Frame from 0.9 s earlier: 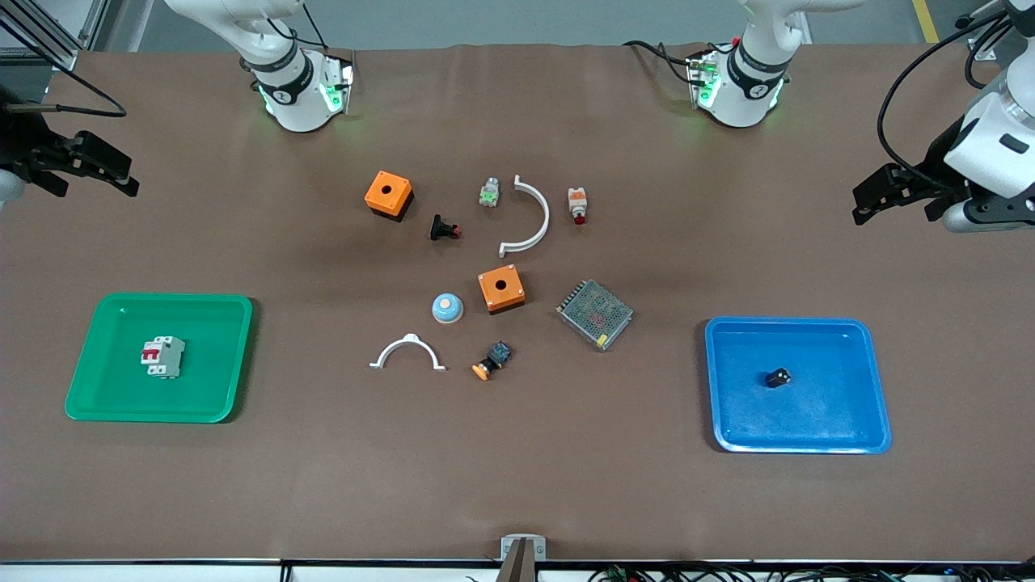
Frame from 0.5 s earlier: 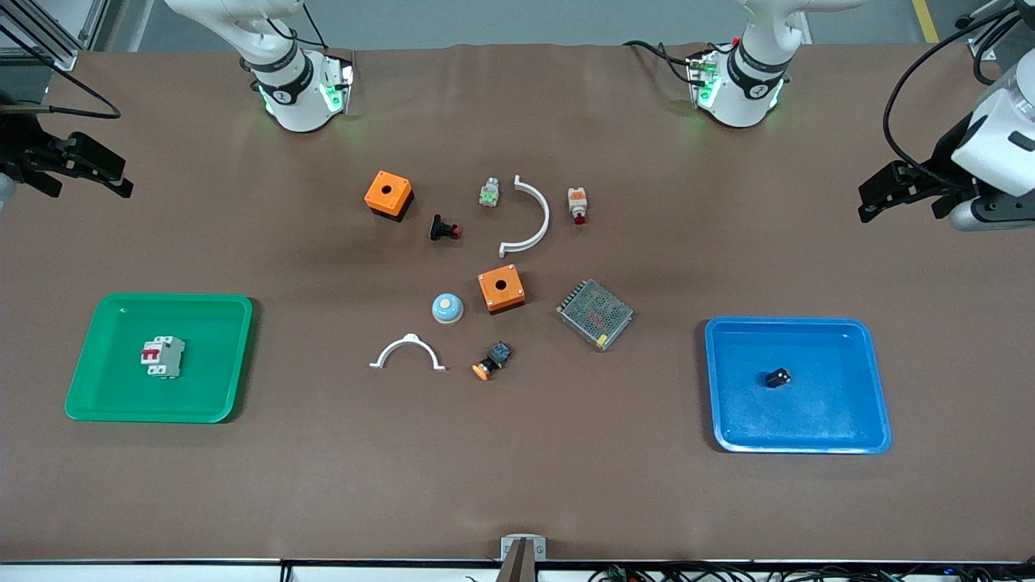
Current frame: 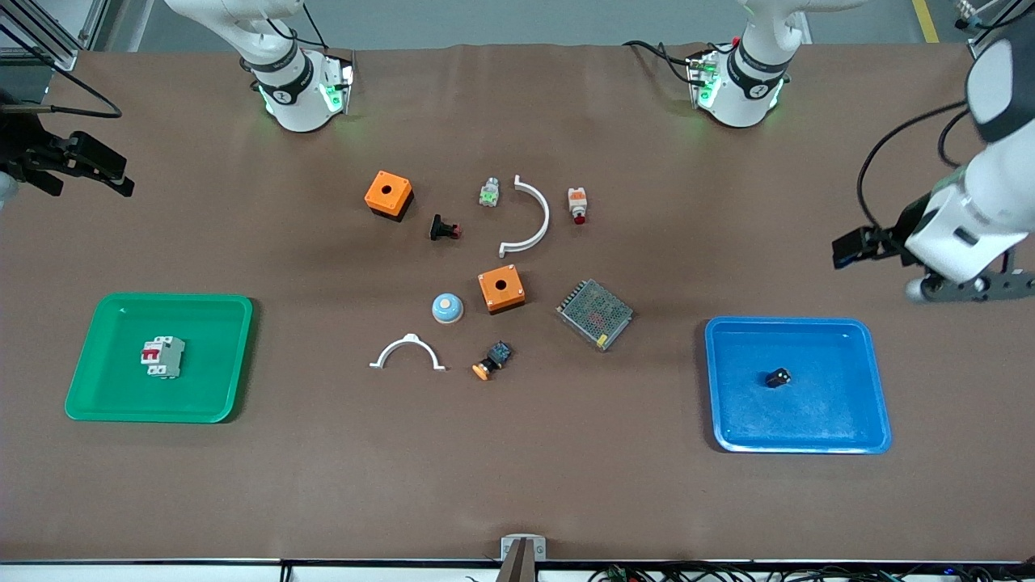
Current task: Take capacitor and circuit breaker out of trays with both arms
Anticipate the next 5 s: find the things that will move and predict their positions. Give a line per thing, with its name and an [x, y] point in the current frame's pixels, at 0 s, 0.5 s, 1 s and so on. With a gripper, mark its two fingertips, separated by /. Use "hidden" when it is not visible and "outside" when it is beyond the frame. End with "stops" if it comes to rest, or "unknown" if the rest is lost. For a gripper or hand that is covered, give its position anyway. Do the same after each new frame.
small black capacitor: [778, 378] [778, 378] [778, 378] [778, 378] [778, 378] [778, 378] [772, 374] [691, 332] hidden hidden hidden
robot's left gripper: [838, 260]/[901, 258] [795, 327]/[848, 325] [776, 364]/[813, 362] [763, 379]/[796, 378] [764, 378]/[793, 377] [770, 379]/[786, 378] [774, 378]/[792, 378] [692, 337]/[710, 337] [605, 297]/[622, 293] [549, 265]/[564, 260] [543, 263]/[562, 256]
robot's right gripper: [64, 190]/[129, 191] [52, 183]/[117, 186] [65, 235]/[127, 238] [90, 304]/[141, 309] [114, 325]/[161, 328] [96, 335]/[143, 336] [101, 344]/[147, 345] [125, 352]/[169, 352] [137, 359]/[180, 358] [151, 359]/[180, 357] [148, 361]/[167, 359]

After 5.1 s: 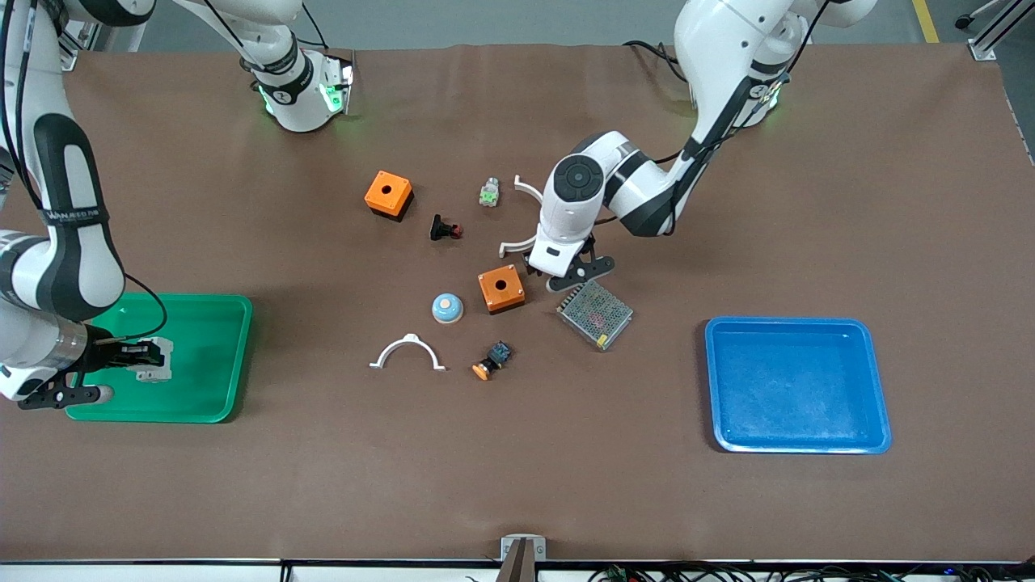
white and red circuit breaker: [152, 359] [240, 334] [344, 304] [385, 283] [402, 268] stops
robot's left gripper: [538, 270]/[565, 259] [614, 314]/[659, 293] [720, 326]/[772, 306] [814, 287]/[876, 276] [883, 230]/[954, 224] [873, 228]/[942, 223] [858, 231]/[926, 228] [856, 236]/[923, 232] [864, 236]/[932, 232] [871, 235]/[939, 230] [866, 223]/[935, 219]
robot's right gripper: [141, 363]/[160, 361] [233, 336]/[254, 335] [340, 304]/[359, 305] [376, 283]/[394, 283] [398, 266]/[415, 267] [400, 265]/[418, 266] [381, 269]/[418, 272] [299, 263]/[348, 263] [142, 254]/[199, 258] [86, 256]/[145, 260] [62, 259]/[125, 263]

